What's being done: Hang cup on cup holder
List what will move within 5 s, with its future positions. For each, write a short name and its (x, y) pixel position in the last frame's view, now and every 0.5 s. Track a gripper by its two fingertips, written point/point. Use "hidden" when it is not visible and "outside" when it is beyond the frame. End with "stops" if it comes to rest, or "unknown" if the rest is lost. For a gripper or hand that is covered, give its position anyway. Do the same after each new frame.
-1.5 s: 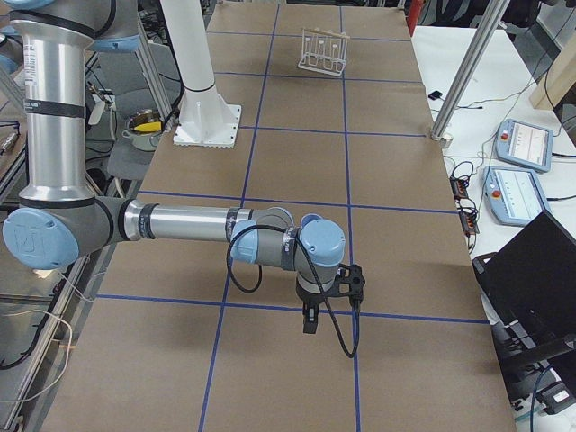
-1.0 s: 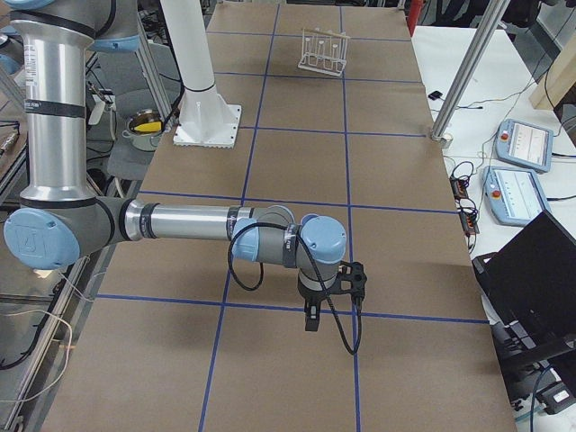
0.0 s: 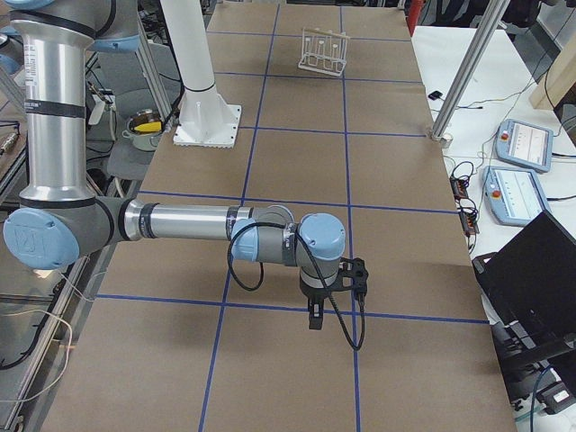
robot's right gripper: (314, 289)/(315, 323) (314, 289)/(314, 323) (315, 288)/(315, 322) (320, 280)/(322, 314) (322, 274)/(325, 307) (327, 251)/(332, 282) (337, 222)/(343, 250) (336, 198)/(342, 224) (328, 204)/(333, 230) (322, 216)/(326, 241) (318, 222)/(321, 247)

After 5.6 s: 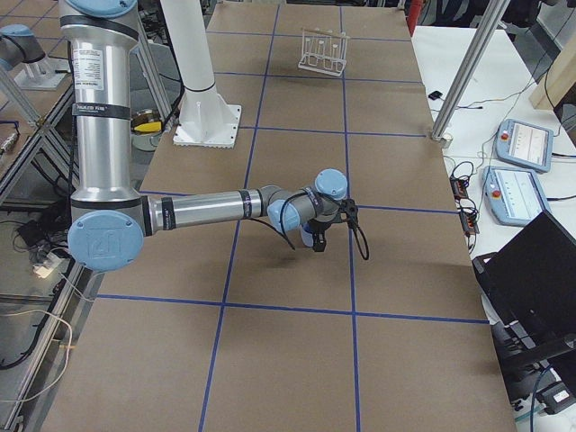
light blue cup: (312, 230) (312, 230) (319, 205) (326, 177) (329, 147) (322, 121) (312, 105) (301, 89) (291, 73) (283, 58) (279, 49)
robot's left gripper: outside outside outside outside outside/(355, 3) (360, 16)/(363, 14) (354, 27)/(357, 20) (333, 35)/(337, 21) (317, 34)/(323, 13) (306, 44)/(314, 21) (297, 48)/(305, 25)
robot's right gripper: (313, 224)/(316, 248) (311, 233)/(313, 242) (312, 224)/(312, 225) (322, 188)/(323, 189) (329, 152)/(329, 154) (326, 135)/(326, 137) (319, 122)/(319, 123) (304, 102)/(304, 103) (291, 86)/(292, 87) (285, 72)/(285, 73) (283, 58)/(283, 59)

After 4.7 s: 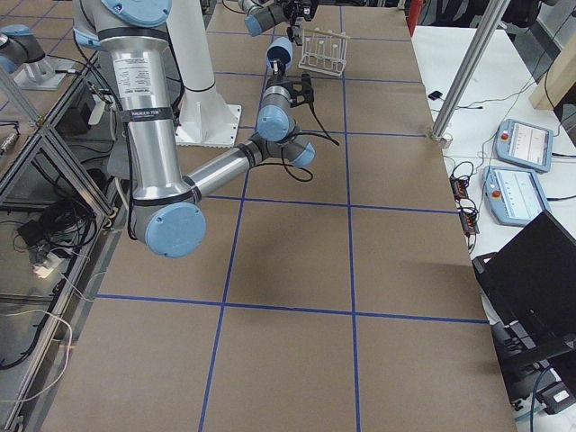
light blue cup: (280, 52) (279, 47) (277, 42) (278, 41) (278, 41) (279, 41) (282, 41) (289, 39) (296, 38) (323, 44) (338, 33)
robot's left gripper: (303, 46)/(311, 23) (295, 49)/(303, 26) (287, 49)/(295, 26) (283, 49)/(291, 25) (282, 48)/(291, 23) (280, 49)/(288, 26) (279, 46)/(286, 28) (279, 43)/(286, 24) (297, 41)/(302, 23) (323, 46)/(327, 35) (342, 32)/(344, 28)
robot's right gripper: (283, 66)/(283, 67) (282, 56)/(283, 57) (281, 55)/(281, 56) (282, 56)/(282, 57) (281, 56)/(282, 57) (282, 56)/(282, 57) (283, 49)/(286, 61) (284, 50)/(289, 76) (315, 74)/(319, 102) (363, 128)/(368, 156) (372, 192)/(382, 219)

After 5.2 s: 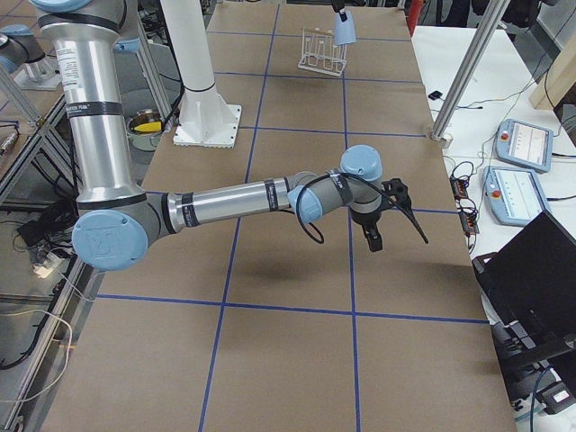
light blue cup: (345, 28) (341, 24) (338, 20) (339, 25) (341, 31) (341, 35) (339, 37) (337, 39) (335, 44) (333, 51) (332, 56)
robot's left gripper: (344, 24)/(346, 23) (339, 17)/(339, 21) (340, 13)/(338, 21) (347, 21)/(345, 30) (350, 27)/(348, 36) (343, 27)/(341, 36) (341, 28)/(339, 36) (341, 31)/(339, 39) (341, 32)/(339, 43) (340, 23)/(337, 34) outside/(339, 5)
robot's right gripper: (362, 224)/(373, 250) (344, 252)/(352, 280) (339, 255)/(345, 283) (336, 256)/(342, 284) (336, 253)/(342, 282) (336, 252)/(342, 281) (335, 253)/(341, 281) (335, 253)/(341, 282) (335, 253)/(341, 281) (332, 246)/(338, 274) (326, 253)/(331, 283)

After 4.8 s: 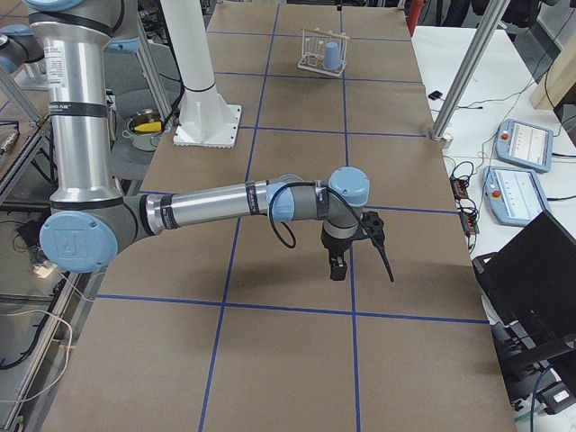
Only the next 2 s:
robot's left gripper: (342, 3)/(339, 14) outside/(336, 1) outside/(329, 3) stops
robot's right gripper: (328, 249)/(334, 277) (323, 261)/(327, 291) (323, 264)/(325, 295) stops

